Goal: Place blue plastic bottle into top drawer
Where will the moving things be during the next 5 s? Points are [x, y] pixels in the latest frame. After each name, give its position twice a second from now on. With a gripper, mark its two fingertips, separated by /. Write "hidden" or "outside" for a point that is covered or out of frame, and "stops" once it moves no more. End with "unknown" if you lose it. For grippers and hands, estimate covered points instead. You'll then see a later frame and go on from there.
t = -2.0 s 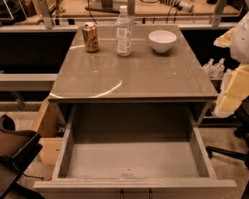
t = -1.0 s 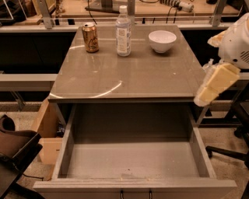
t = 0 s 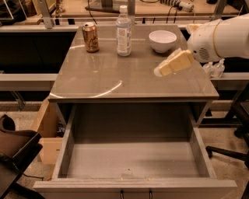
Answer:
robot gripper: [156, 73]/[187, 27] [149, 63]/[185, 21] [148, 58]/[186, 15] [139, 54]/[176, 19] [130, 48]/[163, 22] [128, 44]/[159, 20] [126, 40]/[156, 17] [122, 36]/[151, 14] [117, 34]/[145, 13] [111, 34]/[137, 13] [105, 30]/[124, 15]

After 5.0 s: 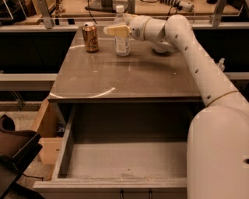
clear plastic water bottle: [122, 33] [118, 33] [117, 33] [120, 29] [130, 21] [136, 21] [134, 36] [131, 71] [139, 100] [139, 112] [140, 120]
robot gripper: [105, 30]/[124, 15] [105, 27]/[117, 18] [105, 26]/[115, 18] [109, 22]/[119, 14] [117, 12]/[129, 5] [123, 11]/[136, 4] [119, 25]/[135, 17] [116, 62]/[132, 52] [123, 92]/[139, 81] [126, 106]/[140, 94] [128, 117]/[140, 105]

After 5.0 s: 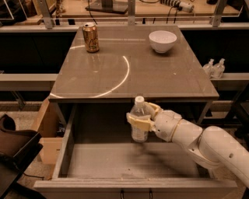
clear plastic water bottle: [140, 120] [141, 120] [140, 120] [140, 120] [140, 120] [140, 120] [140, 120] [140, 127] [140, 134] stops
robot gripper: [128, 117]/[140, 105] [129, 116]/[141, 105] [130, 117]/[141, 107] [129, 117]/[141, 106] [129, 117]/[140, 106] [129, 117]/[140, 106] [129, 117]/[140, 106] [129, 124]/[141, 112] [130, 131]/[142, 118] stops

